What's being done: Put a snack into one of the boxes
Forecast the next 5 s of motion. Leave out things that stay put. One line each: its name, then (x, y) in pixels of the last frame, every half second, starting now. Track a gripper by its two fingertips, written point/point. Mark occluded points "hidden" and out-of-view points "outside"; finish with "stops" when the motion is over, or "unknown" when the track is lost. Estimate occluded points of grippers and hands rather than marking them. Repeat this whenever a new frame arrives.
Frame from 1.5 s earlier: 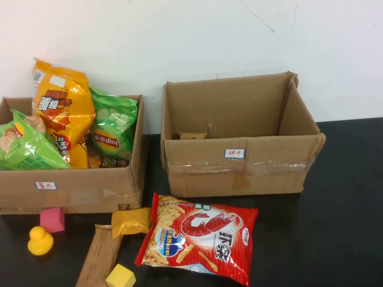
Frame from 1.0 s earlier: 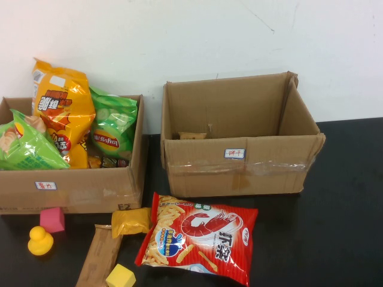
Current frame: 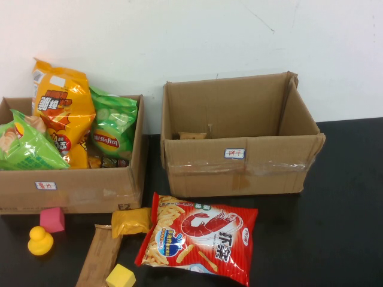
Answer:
red shrimp snack bag: (198, 237) (198, 237) (198, 237) (198, 237) (198, 237) (198, 237) (196, 238) (193, 239) (198, 237) (150, 179) (73, 101)
robot's right gripper: outside outside outside outside outside (251, 227)/(265, 184) (182, 234)/(192, 194) (157, 241)/(166, 205) (158, 214)/(160, 205) (106, 137)/(108, 132) (31, 31)/(34, 27)

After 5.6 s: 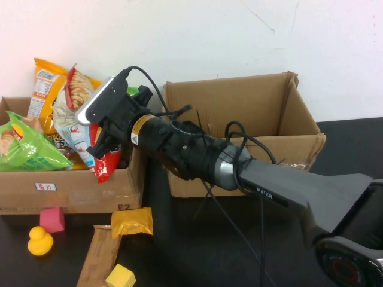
robot's right gripper: (86, 91)/(88, 89) (87, 94)/(103, 80) (101, 81)/(106, 74) (109, 205)/(109, 205) (115, 242)/(122, 220) (132, 212)/(137, 199) (190, 179)/(190, 179) (312, 197)/(312, 197) outside outside outside

